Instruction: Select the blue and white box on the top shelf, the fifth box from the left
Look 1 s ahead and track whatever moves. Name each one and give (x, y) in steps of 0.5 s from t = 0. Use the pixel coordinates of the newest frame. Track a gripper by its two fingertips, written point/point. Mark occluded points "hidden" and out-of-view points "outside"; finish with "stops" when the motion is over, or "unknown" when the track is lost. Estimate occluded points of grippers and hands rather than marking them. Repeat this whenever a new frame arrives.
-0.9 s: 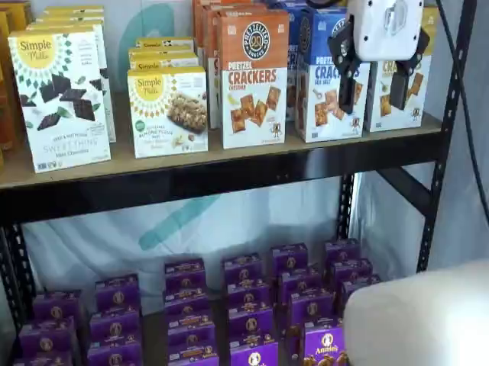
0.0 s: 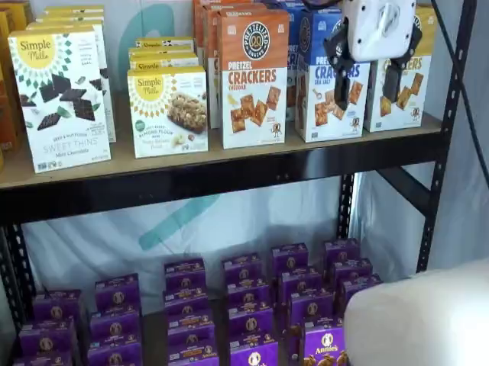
robot gripper: (343, 111)/(391, 103) (332, 72)/(377, 66) (323, 50)/(370, 44)

